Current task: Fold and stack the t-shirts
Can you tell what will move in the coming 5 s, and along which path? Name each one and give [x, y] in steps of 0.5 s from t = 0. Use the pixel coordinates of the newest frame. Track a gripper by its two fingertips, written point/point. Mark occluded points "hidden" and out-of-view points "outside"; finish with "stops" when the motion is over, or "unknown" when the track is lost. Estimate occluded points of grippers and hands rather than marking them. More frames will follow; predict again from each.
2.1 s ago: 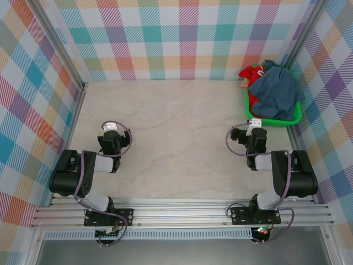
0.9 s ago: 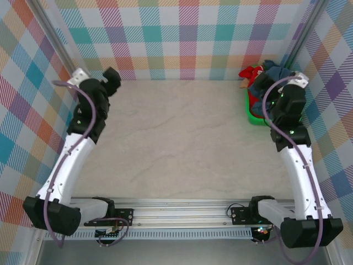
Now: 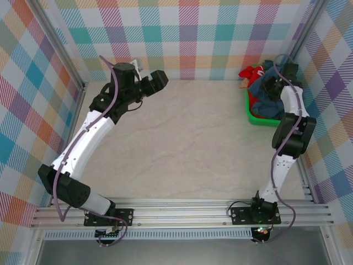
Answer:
blue t-shirt: [275, 93] [256, 87] [196, 83] [175, 138] [177, 138] [177, 137] [167, 128] [157, 118] [151, 112] [156, 120] [164, 139]
robot's left gripper: [149, 85]/[164, 77] [147, 88]/[163, 80] [135, 90]/[152, 81] [126, 112]/[141, 105] [145, 165]/[156, 157] [159, 147]/[159, 147] [141, 85]/[141, 85] [124, 85]/[124, 85] [118, 84]/[118, 84] [93, 91]/[93, 91] [115, 114]/[123, 107]
robot's right gripper: [263, 86]/[267, 92] [266, 60]/[267, 60] [207, 21]/[207, 21] [190, 106]/[200, 111] [205, 141]/[214, 146] [206, 153]/[215, 157] [199, 129]/[207, 134] [174, 135]/[181, 141] [176, 128]/[176, 128] [201, 103]/[201, 103] [198, 115]/[204, 119]

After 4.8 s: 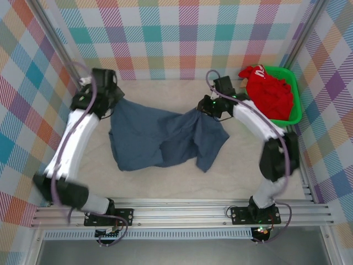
blue t-shirt: [163, 137] [167, 143] [167, 144] [167, 144] [167, 144] [167, 144] [167, 144] [167, 144] [167, 142] [157, 111] [151, 86]
robot's left gripper: [112, 95]/[112, 95] [121, 145]/[128, 137] [129, 174]/[136, 168] [133, 170]/[134, 169] [130, 150]/[130, 150] [129, 151]/[130, 151] [130, 150]/[130, 150] [130, 149]/[130, 149] [130, 116]/[131, 116] [105, 45]/[105, 45] outside
robot's right gripper: [199, 109]/[202, 110] [205, 126]/[212, 130] [207, 137]/[215, 142] [208, 137]/[215, 142] [204, 150]/[210, 156] [199, 155]/[210, 154] [200, 155]/[207, 153] [207, 151]/[208, 151] [213, 119]/[213, 119] [230, 56]/[230, 56] [258, 31]/[259, 31]

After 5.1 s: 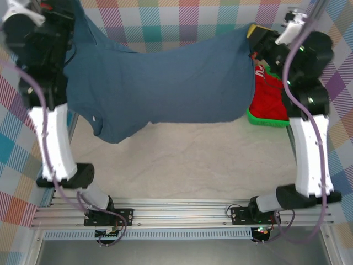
blue t-shirt: [150, 82] [147, 63] [144, 44] [159, 111] [160, 128] [161, 115] [156, 90] [166, 89] [170, 95] [169, 109] [169, 121]
robot's left gripper: outside [97, 18]/[97, 18] [87, 6]/[87, 6] [138, 162]/[138, 162] [138, 173]/[139, 173] [128, 84]/[128, 84] [81, 19]/[81, 19] [105, 17]/[105, 17] outside [155, 111]/[155, 111] [147, 164]/[147, 164]
robot's right gripper: [252, 27]/[252, 27] [230, 28]/[230, 28] [240, 29]/[240, 29] [218, 132]/[218, 132] [221, 145]/[221, 145] [226, 89]/[226, 89] [243, 52]/[243, 52] [225, 36]/[225, 36] [248, 29]/[248, 29] [235, 94]/[235, 94] [240, 137]/[240, 137]

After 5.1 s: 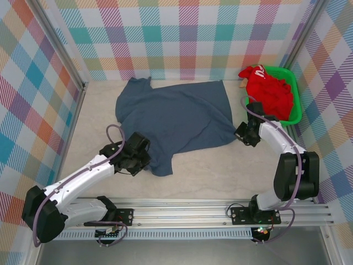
blue t-shirt: [169, 121] [169, 125] [172, 127] [170, 128] [167, 130] [160, 133] [159, 134] [159, 134] [157, 135] [155, 135] [157, 133]
robot's left gripper: [145, 163]/[145, 163] [128, 169]/[128, 169] [147, 176]/[147, 176] [136, 167]/[146, 160] [135, 164]/[137, 161] [111, 164]/[113, 161] [110, 162]/[112, 160] [107, 155]/[111, 151] [114, 151]/[118, 148] [102, 146]/[105, 143] [114, 143]/[117, 140]
robot's right gripper: [241, 139]/[241, 139] [240, 150]/[240, 150] [249, 151]/[249, 151] [249, 151]/[249, 151] [249, 152]/[249, 152] [229, 156]/[229, 156] [233, 167]/[233, 167] [235, 160]/[240, 163] [217, 149]/[220, 151] [209, 142]/[215, 145] [217, 135]/[222, 137]

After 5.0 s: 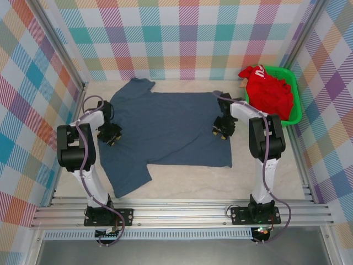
blue t-shirt: [157, 133] [165, 129] [165, 129] [165, 129] [165, 129] [165, 129] [165, 129] [165, 130] [167, 136] [170, 135] [170, 129]
robot's left gripper: [114, 143]/[118, 139] [117, 143]/[124, 137] [123, 196]/[130, 190] [127, 194]/[132, 190] [131, 183]/[131, 183] [128, 186]/[128, 186] [128, 184]/[128, 184] [124, 180]/[124, 180] [119, 189]/[119, 188] [128, 154]/[128, 153] [128, 133]/[128, 133]
robot's right gripper: [217, 134]/[222, 137] [224, 132]/[231, 136] [228, 144]/[236, 149] [228, 147]/[236, 152] [234, 154]/[241, 161] [238, 158]/[242, 164] [238, 162]/[239, 164] [241, 158]/[241, 158] [244, 172]/[244, 172] [244, 156]/[244, 156] [243, 145]/[243, 145]

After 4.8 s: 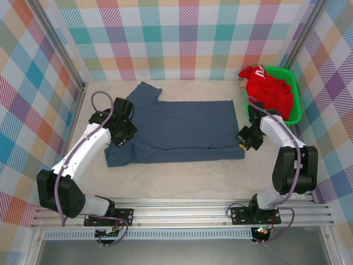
robot's left gripper: [128, 137]/[128, 136] [128, 127]/[128, 127] [127, 125]/[127, 125] [123, 124]/[123, 124] [123, 125]/[123, 125] [122, 124]/[122, 124] [125, 121]/[125, 121] [120, 125]/[130, 118] [135, 143]/[141, 136] [143, 139]/[143, 138] [150, 125]/[150, 125]
robot's right gripper: [243, 147]/[243, 147] [242, 144]/[242, 144] [241, 139]/[241, 139] [240, 136]/[240, 136] [239, 135]/[239, 135] [239, 132]/[239, 132] [239, 130]/[239, 131] [235, 124]/[240, 128] [226, 141]/[229, 143] stops

